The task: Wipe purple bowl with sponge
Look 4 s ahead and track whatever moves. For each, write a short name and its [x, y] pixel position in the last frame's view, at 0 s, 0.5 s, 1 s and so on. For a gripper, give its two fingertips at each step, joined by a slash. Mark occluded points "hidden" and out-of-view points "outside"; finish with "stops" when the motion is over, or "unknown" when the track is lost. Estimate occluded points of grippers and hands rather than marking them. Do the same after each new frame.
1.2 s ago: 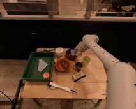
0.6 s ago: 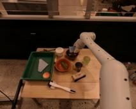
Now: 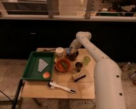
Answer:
blue sponge: [69, 51] [71, 51] [73, 51] [72, 50] [69, 50] [69, 52] [71, 53] [73, 52] [73, 50]
robot's right gripper: [72, 51]/[72, 50] [73, 53]/[73, 52] [77, 52]/[77, 51] [76, 50]/[76, 49] [73, 50]/[73, 49] [72, 52]/[71, 52] [75, 53]/[74, 53] [77, 52]/[77, 51] [76, 51]/[76, 50]

